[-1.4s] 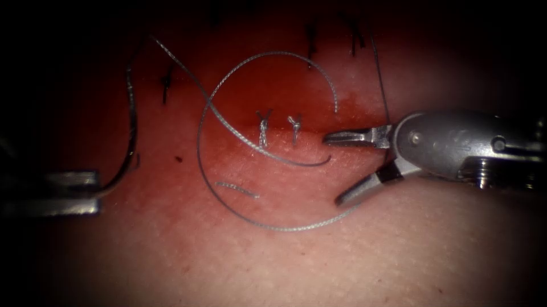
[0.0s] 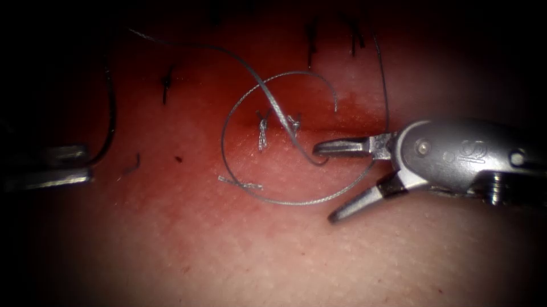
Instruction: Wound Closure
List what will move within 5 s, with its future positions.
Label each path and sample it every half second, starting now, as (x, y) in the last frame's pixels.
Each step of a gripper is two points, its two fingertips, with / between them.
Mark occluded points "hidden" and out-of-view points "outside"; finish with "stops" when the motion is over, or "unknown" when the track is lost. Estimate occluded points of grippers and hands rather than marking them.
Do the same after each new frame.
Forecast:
curved suture needle: (107, 128) (106, 121) (105, 113) (103, 106) (97, 97) (101, 96) (103, 95) (101, 92) (96, 88) (104, 92) (109, 95)
blue-green suture thread: (273, 122) (271, 132) (269, 141) (274, 141) (313, 98) (310, 111) (284, 151) (308, 124) (315, 117) (342, 85) (359, 118)
left gripper: (86, 152)/(91, 176) (95, 141)/(100, 163) (103, 130)/(108, 149) (109, 119)/(114, 137) (105, 107)/(110, 125) (109, 107)/(115, 123) (110, 106)/(116, 122) (108, 103)/(114, 120) (102, 98)/(107, 114) (114, 102)/(119, 118) (117, 107)/(122, 122)
right gripper: (314, 149)/(330, 219) (294, 195)/(305, 246) (275, 241)/(281, 273) (269, 255)/(273, 279) (319, 142)/(333, 203) (319, 174)/(320, 185) (292, 240)/(297, 266) (320, 153)/(336, 224) (319, 145)/(330, 195) (339, 191)/(340, 203) (433, 249)/(457, 306)

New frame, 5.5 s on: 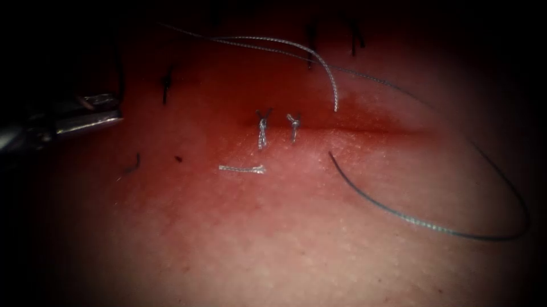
curved suture needle: (108, 90) (123, 94) (145, 97) (149, 97) (153, 97) (156, 97) (156, 97) (158, 97) (161, 98) stops
blue-green suture thread: (359, 119) (359, 119) (359, 119) (360, 128) (362, 136) (363, 145) (371, 148) (376, 151) (371, 153) (372, 153) (375, 153)
left gripper: (116, 100)/(121, 115) (132, 105)/(138, 121) (155, 113)/(161, 129) (158, 114)/(164, 130) (162, 115)/(168, 132) (166, 117)/(172, 134) (166, 117)/(172, 134) (167, 117)/(173, 134) (169, 118)/(175, 135) stops
right gripper: outside (456, 40)/(473, 112) (334, 131)/(360, 187) (333, 164)/(364, 223) (332, 197)/(368, 259) (331, 230)/(372, 295) (318, 163)/(334, 193) (319, 185)/(323, 195) (312, 211)/(334, 251) (339, 142)/(352, 202) (355, 80)/(343, 116)

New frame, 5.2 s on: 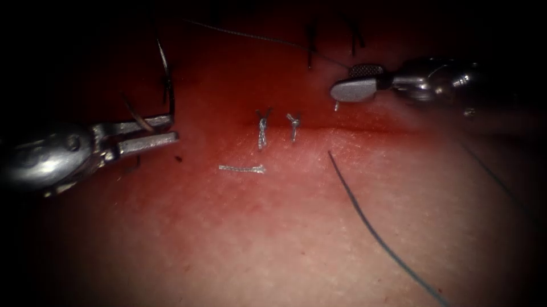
curved suture needle: (163, 100) (165, 100) (170, 92) (175, 83) (175, 92) (209, 129) stops
blue-green suture thread: (376, 153) (376, 153) (375, 153) (373, 152) (372, 152) (374, 152) (376, 150) (376, 150) (376, 150) (376, 150) (347, 150)
left gripper: (173, 120)/(179, 136) (174, 120)/(180, 136) (178, 113)/(183, 129) (183, 112)/(186, 126) (185, 125)/(187, 137) (150, 57)/(181, 148) (189, 82)/(204, 159) (268, 156)/(270, 175) (327, 153)/(344, 287) (419, 160)/(423, 289) (334, 184)/(335, 246)
right gripper: (350, 71)/(331, 93) (334, 89)/(324, 99) (322, 87)/(319, 91) (320, 66)/(319, 70) (318, 58)/(316, 62) (315, 32)/(313, 61) (406, 0)/(397, 21) (434, 49)/(438, 96) (415, 70)/(426, 120) (396, 87)/(405, 141) (363, 101)/(378, 162)

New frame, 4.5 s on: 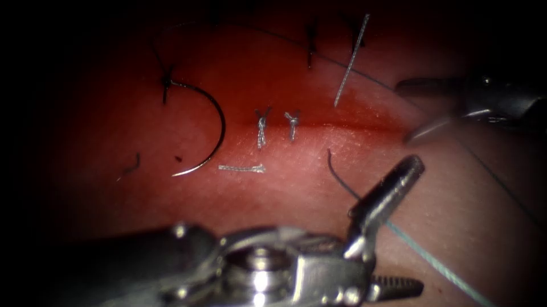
blue-green suture thread: (376, 150) (347, 150) (323, 150) (316, 148) (315, 148) (319, 150) (326, 151) (328, 150) (310, 138) (299, 125) (307, 121)
left gripper: (419, 160)/(423, 289) (334, 184)/(335, 246) (267, 198)/(266, 211) (257, 186)/(251, 206) (270, 169)/(247, 232) (288, 164)/(251, 257) (309, 188)/(280, 260) (321, 216)/(311, 238) (266, 173)/(263, 185) (242, 141)/(240, 153) (268, 138)/(265, 150)
right gripper: (396, 87)/(405, 141) (363, 101)/(378, 162) (318, 105)/(334, 172) (254, 88)/(262, 151) (244, 101)/(248, 132) (259, 97)/(261, 107) (292, 78)/(294, 87) (304, 74)/(306, 83) (322, 85)/(324, 95) (340, 43)/(342, 85) (322, 19)/(324, 69)

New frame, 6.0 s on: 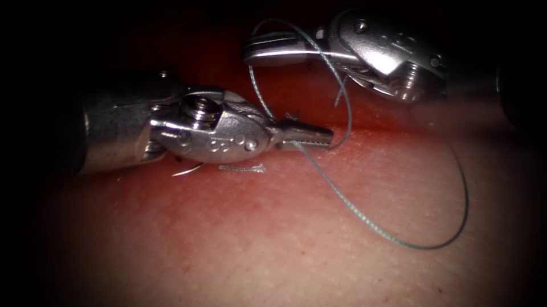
blue-green suture thread: (333, 121) (340, 128) (341, 132) (326, 127) (319, 121) (322, 118) (331, 126) (330, 116) (331, 108) (336, 108) (341, 110)
left gripper: (333, 134)/(331, 144) (350, 158)/(346, 170) (328, 159)/(323, 173) (292, 122)/(289, 135) (273, 86)/(270, 98) (274, 81)/(272, 93) (287, 102)/(288, 115) (284, 67)/(285, 79) (289, 55)/(289, 67) (292, 64)/(294, 74) (294, 75)/(298, 83)
right gripper: (244, 45)/(244, 59) (227, 37)/(234, 87) (243, 69)/(255, 129) (257, 118)/(281, 171) (261, 159)/(307, 196) (278, 131)/(329, 172) (293, 89)/(334, 135) (297, 100)/(336, 143) (292, 98)/(334, 143) (287, 83)/(320, 124) (282, 66)/(303, 100)

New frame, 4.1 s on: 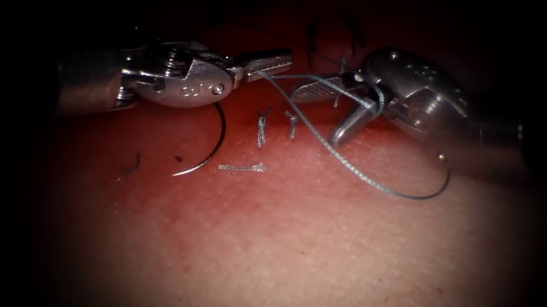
blue-green suture thread: (332, 107) (337, 108) (342, 110) (348, 115) (356, 122) (359, 121) (362, 120) (358, 117) (335, 107) (332, 98) (335, 92)
left gripper: (291, 55)/(291, 67) (293, 66)/(295, 76) (295, 77)/(299, 85) (305, 93)/(311, 100) (321, 112)/(327, 119) (327, 116)/(332, 122) (329, 118)/(335, 124) (323, 115)/(329, 122) (291, 55)/(297, 63) (329, 0)/(335, 0) outside
right gripper: (291, 96)/(333, 142) (286, 80)/(317, 119) (281, 63)/(300, 96) (297, 67)/(302, 93) (327, 86)/(316, 106) (333, 80)/(318, 100) (337, 76)/(320, 95) (327, 84)/(324, 91) (328, 105)/(326, 110) (323, 133)/(320, 138) (341, 152)/(335, 157)

